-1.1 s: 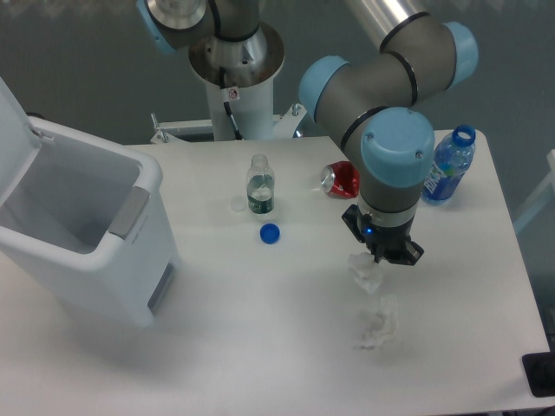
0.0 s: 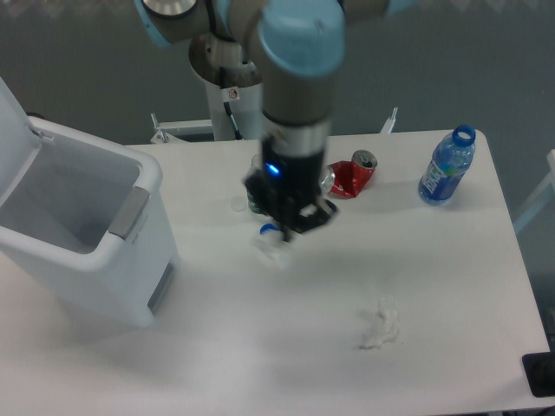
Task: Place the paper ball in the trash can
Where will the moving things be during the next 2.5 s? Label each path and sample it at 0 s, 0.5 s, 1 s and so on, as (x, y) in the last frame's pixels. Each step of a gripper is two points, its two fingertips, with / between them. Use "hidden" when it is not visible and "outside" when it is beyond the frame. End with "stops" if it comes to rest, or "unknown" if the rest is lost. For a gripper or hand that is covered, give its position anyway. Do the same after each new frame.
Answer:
white paper ball: (272, 249) (133, 190) hidden hidden hidden hidden
gripper: (290, 238)/(290, 238) (139, 169)/(139, 169) (100, 186)/(65, 154) (113, 191)/(70, 158) (296, 228)/(250, 199) (360, 265)/(316, 236)

